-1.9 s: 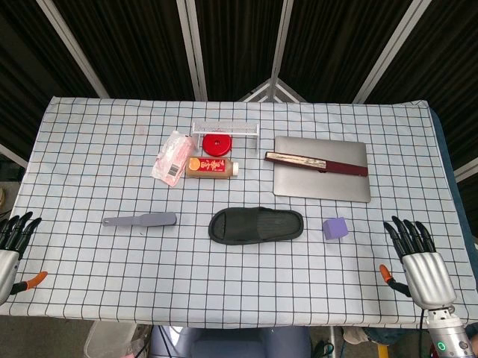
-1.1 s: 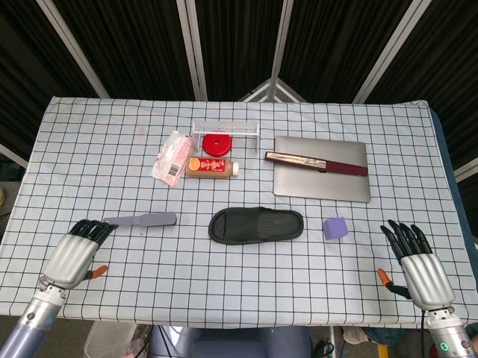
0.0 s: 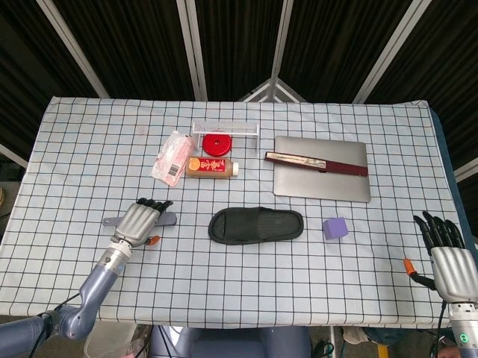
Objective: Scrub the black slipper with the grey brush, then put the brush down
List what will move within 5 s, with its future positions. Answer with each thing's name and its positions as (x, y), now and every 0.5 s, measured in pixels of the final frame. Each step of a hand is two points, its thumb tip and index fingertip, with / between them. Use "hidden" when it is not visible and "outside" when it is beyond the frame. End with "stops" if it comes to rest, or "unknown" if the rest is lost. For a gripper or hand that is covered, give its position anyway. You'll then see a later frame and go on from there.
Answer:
grey brush: (143, 220) (143, 220) (144, 222) (142, 226) (141, 227) (146, 229) (164, 225) (183, 221) (201, 222) (216, 222) (221, 224)
left robot hand: (159, 237)/(173, 203) (160, 238)/(171, 208) (160, 237)/(168, 216) (160, 237)/(164, 221) (161, 236)/(164, 220) (165, 236)/(169, 220) (182, 231)/(184, 215) (200, 223)/(201, 206) (218, 220)/(216, 204) (233, 219)/(231, 203) (238, 220)/(235, 205)
right robot hand: (406, 259)/(415, 216) (409, 258)/(419, 215) (407, 258)/(416, 216) (405, 259)/(413, 217) (400, 261)/(407, 218) (385, 270)/(387, 227) (349, 282)/(339, 243) (306, 294)/(285, 262) (270, 290)/(244, 266) (250, 277)/(224, 257) (245, 272)/(221, 253)

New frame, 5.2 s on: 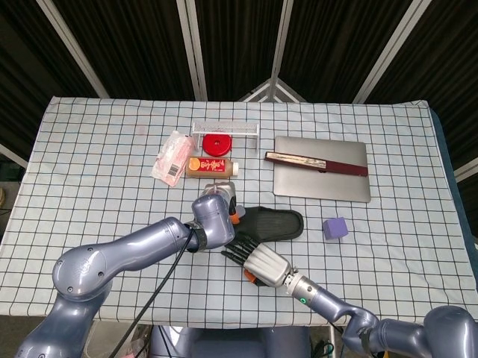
grey brush: (220, 225) (228, 230) (218, 233) (218, 237) (225, 241) (209, 246) (187, 246) (154, 250) (135, 252) (133, 249) (131, 246)
black slipper: (255, 225) (255, 225) (255, 225) (257, 224) (260, 222) (263, 220) (265, 216) stops
left robot hand: (238, 222)/(235, 207) (245, 225)/(242, 210) (234, 226)/(231, 211) (234, 229)/(231, 213) (242, 233)/(241, 216) (227, 234)/(226, 217) (209, 234)/(210, 217) (181, 243)/(192, 227) (157, 249)/(166, 240) (155, 253)/(166, 233) (162, 258)/(184, 214)
right robot hand: (246, 271)/(222, 252) (245, 273)/(221, 254) (244, 276)/(221, 258) (245, 275)/(223, 258) (248, 273)/(227, 255) (252, 270)/(229, 251) (267, 262)/(245, 239) (311, 245)/(294, 216) (326, 253)/(313, 223) (327, 253)/(314, 223) (333, 252)/(320, 222)

